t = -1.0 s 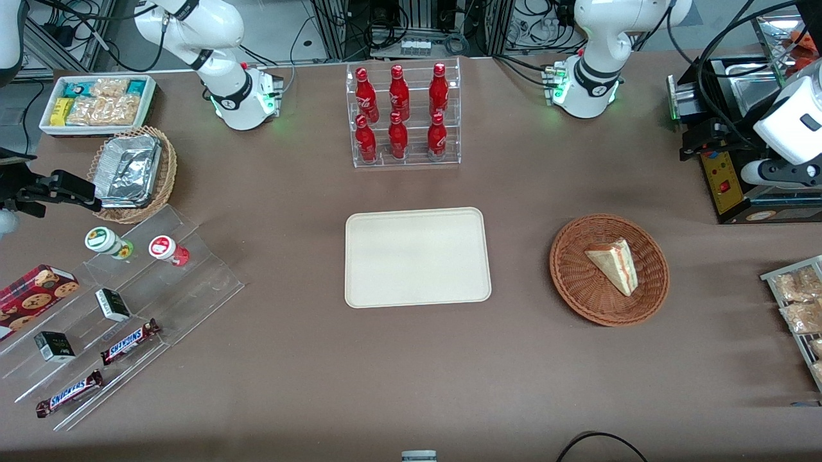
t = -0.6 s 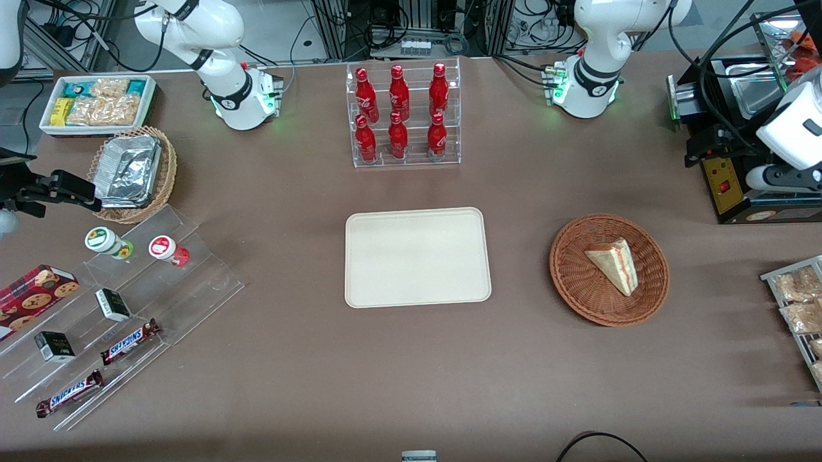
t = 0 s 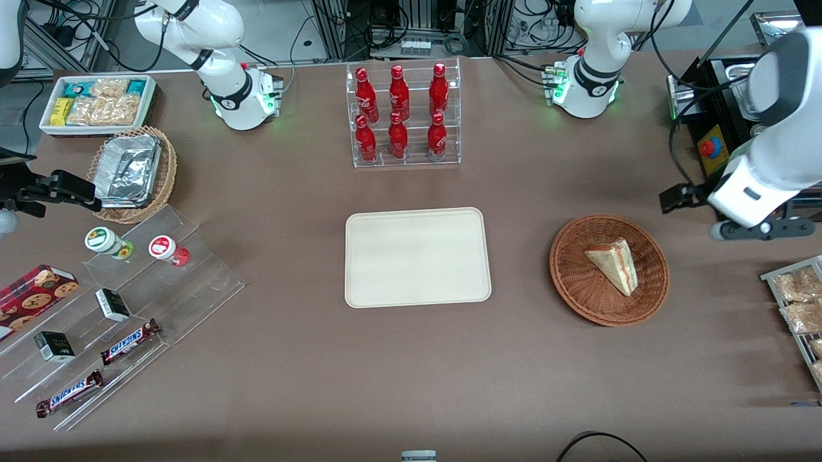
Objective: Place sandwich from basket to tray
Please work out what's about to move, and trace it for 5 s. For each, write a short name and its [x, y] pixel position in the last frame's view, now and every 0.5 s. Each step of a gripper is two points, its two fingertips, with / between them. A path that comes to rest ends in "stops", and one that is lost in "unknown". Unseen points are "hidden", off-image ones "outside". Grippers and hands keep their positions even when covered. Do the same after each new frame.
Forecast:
triangular sandwich: [615, 264] [615, 264] [615, 264] [615, 264] [615, 264] [617, 263] [624, 259] [593, 261] [523, 259] [475, 257] [435, 256]
gripper: [665, 209]/[713, 206] [635, 240]/[674, 229] [614, 256]/[643, 236] [607, 259]/[635, 239] [605, 262]/[632, 242] [604, 264]/[627, 246] [614, 253]/[624, 246] [596, 252]/[603, 248] [518, 242]/[526, 241] [444, 244]/[451, 244] [414, 245]/[421, 246]

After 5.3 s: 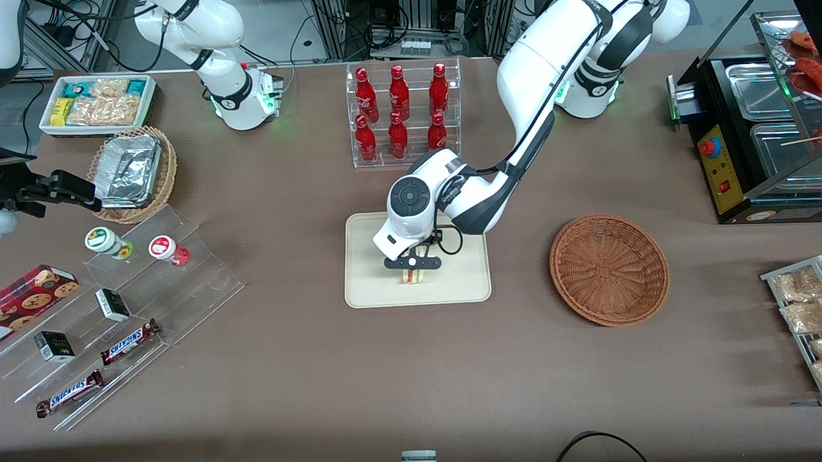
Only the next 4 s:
gripper: [411, 245]/[418, 245] [417, 243]/[424, 243] [419, 244]/[426, 244] [418, 245]/[429, 244] [405, 247]/[438, 245] [412, 238]/[450, 235] [444, 240]/[487, 237] [498, 255]/[542, 246] [569, 248]/[618, 243]

